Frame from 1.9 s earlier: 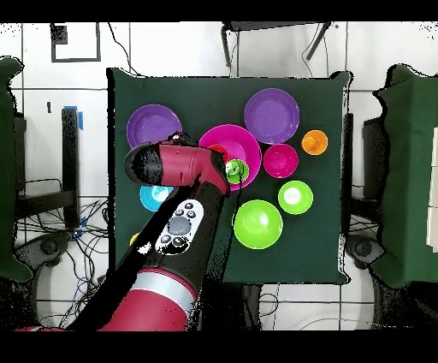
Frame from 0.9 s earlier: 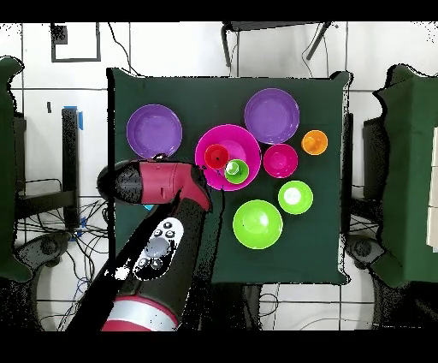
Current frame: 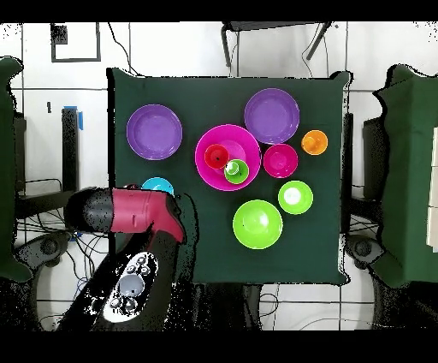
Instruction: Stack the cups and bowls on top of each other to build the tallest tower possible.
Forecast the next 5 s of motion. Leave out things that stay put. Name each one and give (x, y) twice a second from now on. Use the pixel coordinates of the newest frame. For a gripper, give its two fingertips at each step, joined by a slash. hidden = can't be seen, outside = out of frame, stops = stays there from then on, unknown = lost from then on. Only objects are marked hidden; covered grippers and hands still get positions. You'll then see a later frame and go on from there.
gripper: (148, 197)/(158, 206) (124, 206)/(135, 216) (121, 210)/(131, 219) (132, 207)/(141, 217) (138, 217)/(147, 226) (132, 221)/(140, 230) (127, 217)/(134, 227) (125, 220)/(133, 230) (131, 227)/(138, 236) (141, 234)/(149, 244) (142, 234)/(149, 244)

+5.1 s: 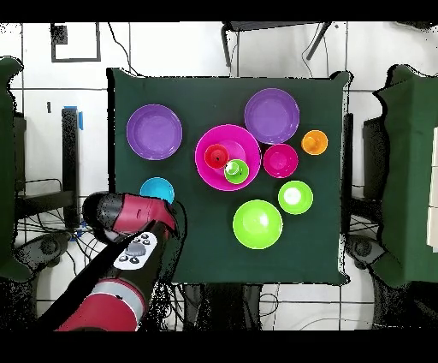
yellow cup: hidden hidden hidden hidden hidden hidden hidden hidden hidden (220, 137) (227, 128)
gripper: (142, 234)/(149, 243) (139, 234)/(146, 243) (137, 227)/(144, 237) (136, 223)/(143, 231) (139, 227)/(139, 227) (135, 223)/(135, 223) (141, 222)/(141, 222) (173, 179)/(173, 179) (200, 145)/(200, 145) (224, 124)/(224, 124) (231, 117)/(231, 117)

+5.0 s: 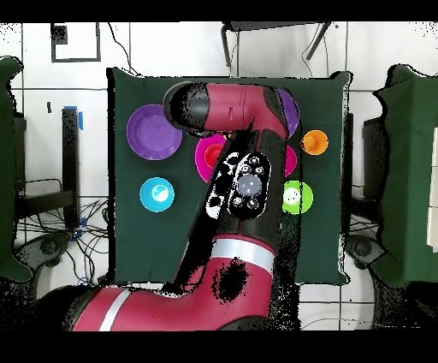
yellow cup: (227, 128) (234, 132) (239, 137) (238, 141) (231, 142) (231, 143) (233, 146) (232, 150) (231, 150) (233, 145) (235, 146)
gripper: (231, 117)/(231, 117) (234, 122)/(234, 122) (236, 125)/(236, 125) (232, 132)/(232, 132) (225, 132)/(225, 132) (225, 133)/(225, 133) (226, 136)/(226, 136) (225, 141)/(225, 141) (225, 141)/(225, 141) (221, 137)/(229, 145) (224, 138)/(233, 147)

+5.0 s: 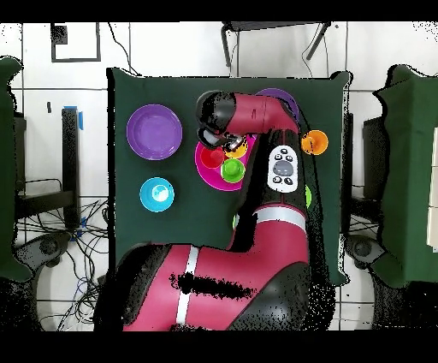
gripper: (224, 138)/(233, 147) (225, 132)/(235, 141) (228, 117)/(238, 128) (228, 103)/(238, 113) (234, 86)/(244, 96) (233, 73)/(245, 82) (231, 74)/(244, 80) (241, 81)/(254, 85) (248, 82)/(261, 86) (253, 94)/(265, 97) (252, 108)/(263, 112)

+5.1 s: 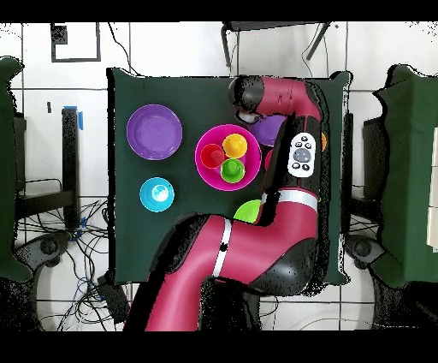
purple bowl: (274, 118) (277, 119) (283, 116) (282, 112) (271, 105) (256, 106) (243, 125) (230, 140) (214, 146) (206, 147) (204, 148)
gripper: (252, 108)/(263, 112) (253, 108)/(262, 110) (259, 103)/(261, 104) (259, 107)/(259, 107) (248, 98)/(248, 98) (232, 92)/(232, 92) (223, 113)/(223, 113) (219, 128)/(219, 128) (193, 136)/(193, 136) (187, 137)/(187, 137) (192, 136)/(192, 136)

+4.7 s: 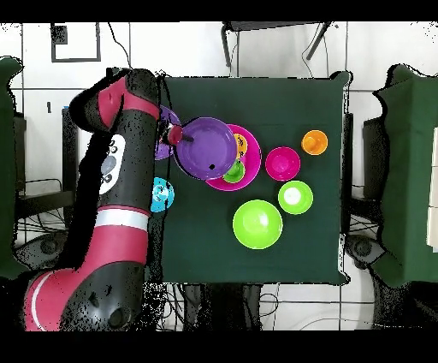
purple bowl: (206, 149) (203, 147) (204, 142) (213, 139) (230, 136) (226, 134) (219, 132) (223, 133) (232, 138) (238, 146) (236, 150)
gripper: (190, 137)/(190, 137) (189, 135)/(189, 135) (189, 127)/(189, 127) (198, 125)/(198, 125) (217, 122)/(217, 122) (211, 118)/(211, 118) (203, 114)/(203, 114) (205, 115)/(205, 115) (214, 122)/(214, 122) (221, 136)/(221, 136) (217, 139)/(217, 139)

